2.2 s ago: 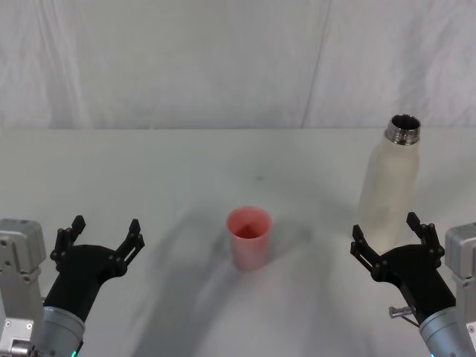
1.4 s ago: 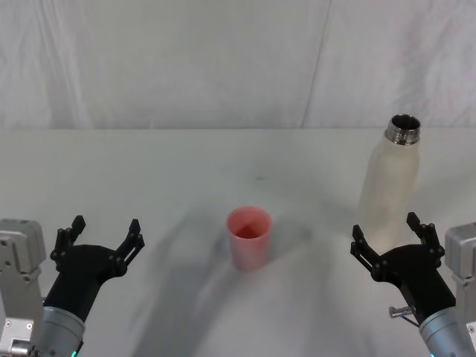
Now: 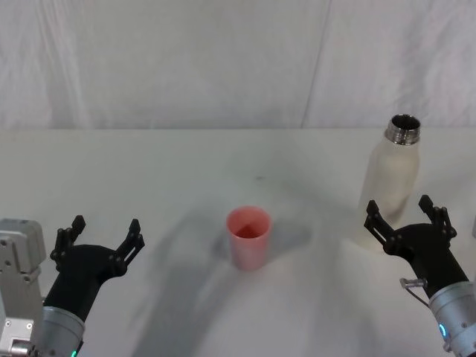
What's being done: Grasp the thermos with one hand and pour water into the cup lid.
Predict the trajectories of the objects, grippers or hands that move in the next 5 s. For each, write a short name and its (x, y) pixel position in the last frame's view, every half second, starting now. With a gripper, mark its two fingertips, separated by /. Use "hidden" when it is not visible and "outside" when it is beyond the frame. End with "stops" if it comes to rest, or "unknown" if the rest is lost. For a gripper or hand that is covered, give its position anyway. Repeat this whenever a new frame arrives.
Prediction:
cream thermos bottle: (389, 186) (389, 186) (390, 186) (391, 185) (390, 184) (388, 184) (388, 184) (388, 182) (389, 170) (396, 159) (393, 145)
robot's right gripper: (372, 203)/(421, 200) (367, 193)/(416, 189) (368, 186)/(415, 181) (369, 180)/(416, 175) (365, 177)/(410, 172) (362, 173)/(407, 168) (363, 174)/(406, 169) (363, 172)/(406, 167) (363, 161)/(408, 154) (368, 154)/(415, 143) (365, 144)/(411, 126)

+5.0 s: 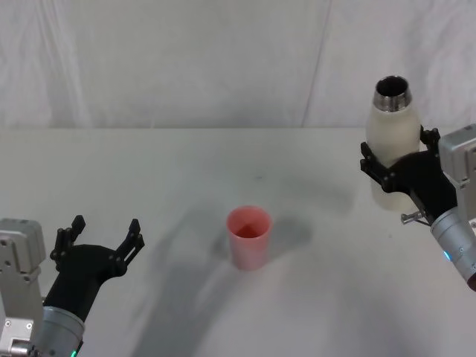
cream thermos bottle: (393, 145) (380, 148) (364, 153) (341, 168) (334, 181) (332, 190) (331, 192) (326, 187) (326, 184) (329, 182) (329, 179)
robot's right gripper: (365, 144)/(411, 126) (356, 143)/(400, 115) (334, 159)/(372, 124) (313, 181)/(344, 142) (309, 196)/(334, 156) (307, 209)/(324, 169) (307, 209)/(322, 169) (303, 205)/(313, 165) (303, 203)/(312, 164) (306, 201)/(313, 162) (306, 198)/(314, 159)

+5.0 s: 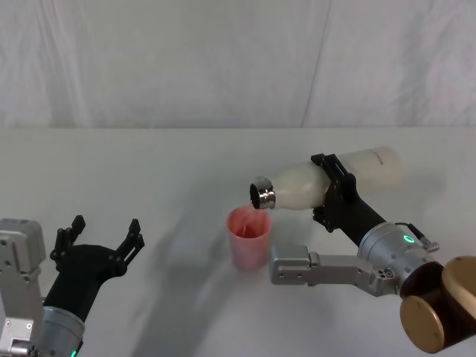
cream thermos bottle: (329, 179) (331, 174) (333, 170) (335, 167) (335, 167) (334, 168) (347, 162) (362, 162) (378, 164) (392, 169) (397, 179)
robot's right gripper: (306, 198)/(314, 159) (308, 193)/(316, 154) (310, 189)/(317, 149) (312, 187)/(319, 148) (312, 185)/(322, 145) (307, 185)/(326, 144) (319, 173)/(351, 135) (337, 167)/(378, 137) (353, 163)/(399, 141) (364, 165)/(409, 149) (371, 172)/(415, 163)

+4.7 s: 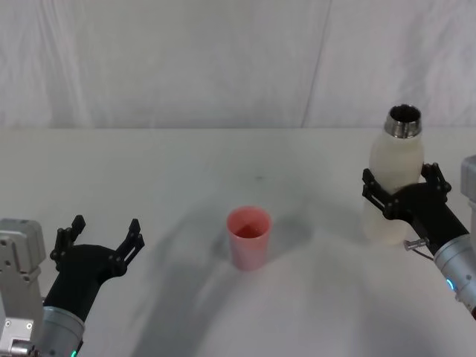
cream thermos bottle: (393, 176) (399, 180) (398, 181) (402, 179) (402, 181) stops
robot's right gripper: (366, 170)/(411, 158) (373, 171)/(417, 163) (373, 172)/(417, 165) (378, 169)/(422, 163) (377, 172)/(421, 166) stops

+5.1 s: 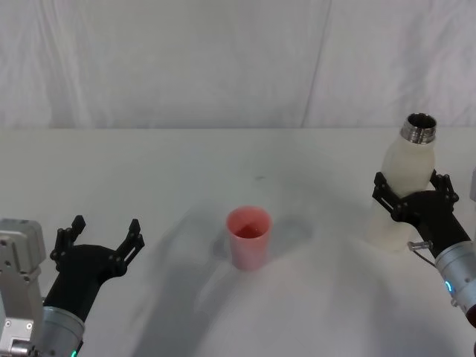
robot's right gripper: (378, 174)/(424, 168) (380, 176)/(426, 170) (384, 183)/(431, 177) (388, 187)/(436, 182) (389, 204)/(437, 197) (379, 216)/(426, 207) (365, 226)/(410, 213) (351, 235)/(394, 221) (336, 240)/(377, 226) (330, 242)/(371, 228) (331, 243)/(372, 228)

